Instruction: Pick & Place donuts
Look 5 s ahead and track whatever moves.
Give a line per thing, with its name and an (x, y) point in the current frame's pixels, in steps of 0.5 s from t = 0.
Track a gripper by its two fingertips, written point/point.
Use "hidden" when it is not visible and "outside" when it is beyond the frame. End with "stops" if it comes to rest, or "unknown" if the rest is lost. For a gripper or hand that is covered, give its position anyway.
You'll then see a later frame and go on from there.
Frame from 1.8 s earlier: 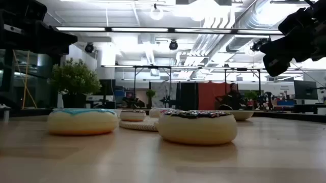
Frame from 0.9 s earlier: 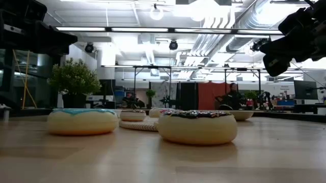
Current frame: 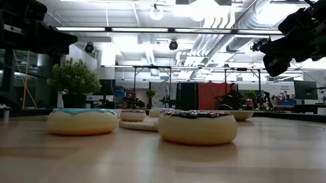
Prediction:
robot's left gripper: (75, 32)/(75, 32) (75, 32)/(75, 32) (75, 31)/(75, 31) (70, 27)/(70, 27) (72, 23)/(72, 23) (71, 22)/(71, 22) (77, 10)/(77, 10) (73, 15)/(73, 15) (75, 49)/(69, 35) (81, 72)/(88, 58) (76, 44)/(78, 29)

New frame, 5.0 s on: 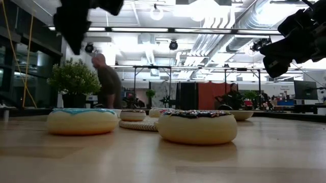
robot's left gripper: (76, 44)/(78, 29) (58, 66)/(57, 57) (82, 87)/(89, 83) (79, 98)/(85, 97) (80, 102)/(85, 102) (81, 104)/(87, 105) (79, 109)/(85, 110) (79, 109)/(83, 110) (76, 110)/(80, 110) stops

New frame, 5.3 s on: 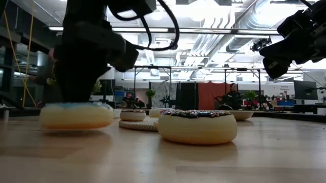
blue frosted donut: (77, 116) (83, 82) (91, 71) (95, 79) (97, 91) (97, 99) (97, 105) (97, 109) (97, 110) (99, 111) (100, 111)
robot's left gripper: (74, 106)/(77, 105) (76, 73)/(81, 70) (81, 62)/(88, 62) (92, 69)/(97, 69) (89, 84)/(94, 85) (88, 96)/(93, 96) (88, 103)/(94, 104) (88, 103)/(94, 104) (86, 103)/(97, 104) (90, 99)/(101, 101) (95, 88)/(106, 88)

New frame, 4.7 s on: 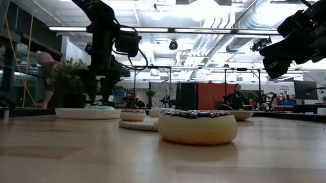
robot's left gripper: (93, 95)/(104, 96) (104, 82)/(115, 81) (126, 67)/(138, 63) (148, 70)/(160, 65) (155, 85)/(168, 82) (151, 90)/(163, 88) (149, 98)/(161, 98) (150, 100)/(162, 101) (151, 106)/(163, 106) (151, 106)/(162, 107) (153, 107)/(159, 107)

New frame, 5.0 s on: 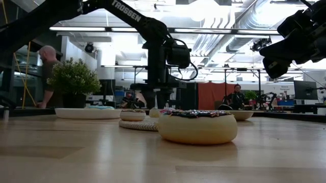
white frosted donut: (161, 113) (158, 99) (150, 85) (120, 75) (88, 88) (81, 99) (76, 106) (76, 109) stops
robot's left gripper: (153, 107)/(159, 107) (155, 98)/(162, 98) (141, 74)/(147, 75) (108, 65)/(114, 66) (75, 81)/(83, 82) (66, 94)/(74, 94) (65, 99)/(73, 100) (61, 99)/(78, 100) (72, 87)/(89, 85) (100, 62)/(112, 55) (122, 33)/(131, 21)

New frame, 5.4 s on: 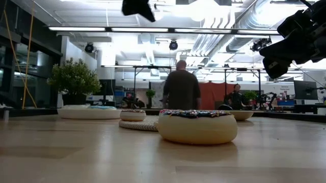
chocolate donut with sprinkles: (197, 128) (197, 128) (197, 128) (197, 128) (197, 128) (197, 127) (197, 126) (197, 120) (197, 86) (185, 40) (158, 42)
robot's left gripper: (153, 11)/outside (168, 21)/outside (182, 49)/(174, 29) (195, 69)/(175, 59) (198, 89)/(174, 89) (197, 104)/(174, 109) (197, 110)/(176, 118) (196, 110)/(182, 116) (207, 75)/(203, 74) (179, 24)/(182, 17) (158, 39)/(162, 37)

